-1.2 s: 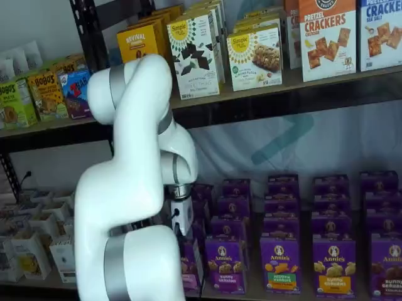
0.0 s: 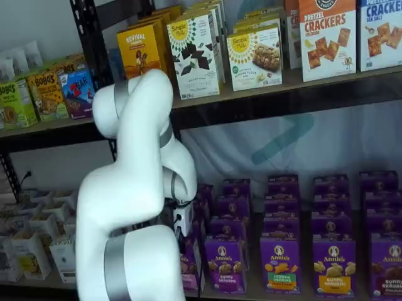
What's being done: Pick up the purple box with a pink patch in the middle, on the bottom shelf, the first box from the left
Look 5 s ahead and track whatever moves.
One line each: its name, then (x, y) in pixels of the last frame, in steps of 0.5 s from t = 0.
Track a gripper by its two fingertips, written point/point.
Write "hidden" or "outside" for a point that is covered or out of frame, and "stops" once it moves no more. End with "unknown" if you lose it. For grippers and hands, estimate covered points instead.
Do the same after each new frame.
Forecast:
gripper: (182, 251)/(188, 232) (184, 252)/(190, 233) (183, 258)/(190, 239) (183, 261)/(190, 242) (184, 262)/(190, 244) (184, 260)/(189, 247) (183, 260)/(188, 247) (183, 258)/(187, 248) stops

